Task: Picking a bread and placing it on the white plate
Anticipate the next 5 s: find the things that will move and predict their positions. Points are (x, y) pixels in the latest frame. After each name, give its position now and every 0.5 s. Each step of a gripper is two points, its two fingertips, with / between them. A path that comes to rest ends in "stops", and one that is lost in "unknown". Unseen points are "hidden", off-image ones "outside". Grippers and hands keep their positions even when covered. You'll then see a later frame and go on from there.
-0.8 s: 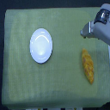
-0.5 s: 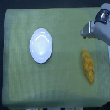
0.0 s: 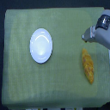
long golden bread: (88, 66) (88, 66) (88, 66) (88, 66) (88, 66) (88, 66) (87, 66) (87, 66) (86, 62) (83, 54) (70, 44)
gray robot gripper: (86, 42)/(100, 43) (84, 48)/(98, 49) (83, 54)/(96, 54) (82, 59)/(94, 60) (81, 61)/(93, 61) (80, 62)/(92, 62) (81, 62)/(92, 63) (82, 62)/(91, 62) (82, 59)/(90, 59) (79, 50)/(87, 50) (66, 39)/(74, 40)

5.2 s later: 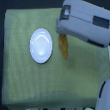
long golden bread: (63, 40) (54, 41) (45, 42) (37, 42) (37, 43) (39, 38) stops
gray robot gripper: (59, 35)/(67, 36) (50, 36)/(58, 37) (41, 37)/(50, 37) (32, 38)/(41, 38) (32, 38)/(42, 38) (31, 37)/(45, 38) (31, 37)/(45, 38) (37, 33)/(52, 34) (44, 29)/(59, 30) (51, 25)/(66, 26) (67, 27)/(83, 29)

